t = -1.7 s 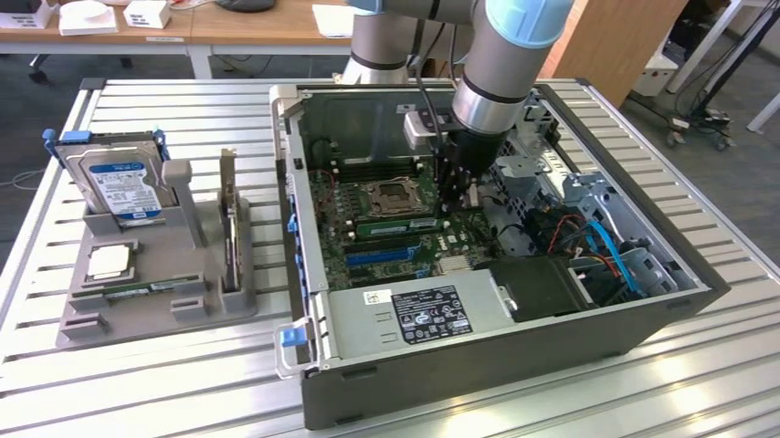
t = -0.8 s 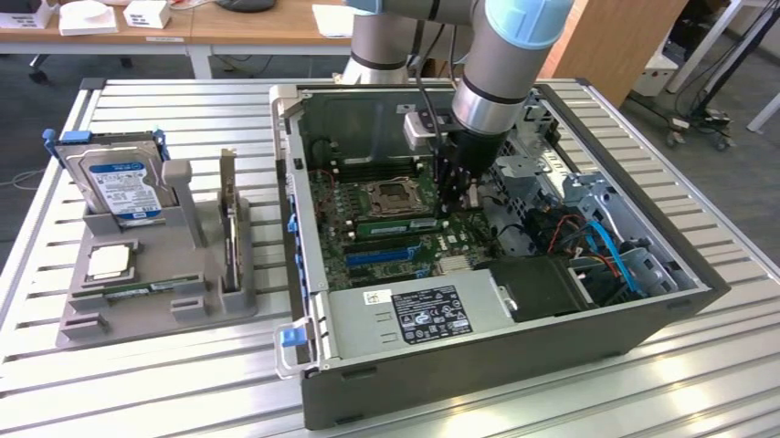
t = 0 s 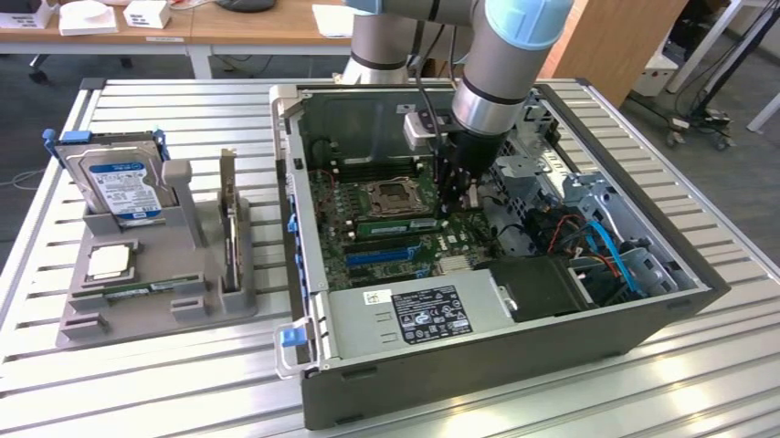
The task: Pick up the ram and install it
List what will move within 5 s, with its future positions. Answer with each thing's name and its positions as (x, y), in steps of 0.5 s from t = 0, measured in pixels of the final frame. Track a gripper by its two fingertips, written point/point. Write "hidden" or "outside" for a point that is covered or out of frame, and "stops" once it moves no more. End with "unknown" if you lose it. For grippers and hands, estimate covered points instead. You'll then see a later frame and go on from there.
black robot gripper: (445, 218)/(444, 213) (445, 216)/(444, 211) (445, 215)/(444, 210) (446, 213)/(445, 208) (445, 212)/(444, 207) (442, 213)/(441, 208) (439, 213)/(438, 209) (436, 214)/(435, 209) (427, 215)/(426, 210) (417, 216)/(416, 211) (408, 216)/(407, 212)

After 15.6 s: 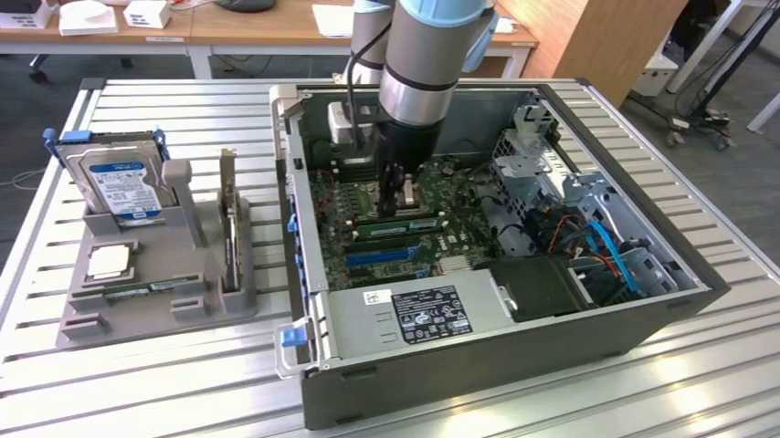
black robot gripper: (385, 217)/(384, 212) (387, 213)/(385, 208) (388, 210)/(387, 205) (391, 209)/(390, 205) (397, 209)/(395, 204) (403, 208)/(402, 203) (408, 208)/(407, 203) (414, 207)/(412, 202) stops

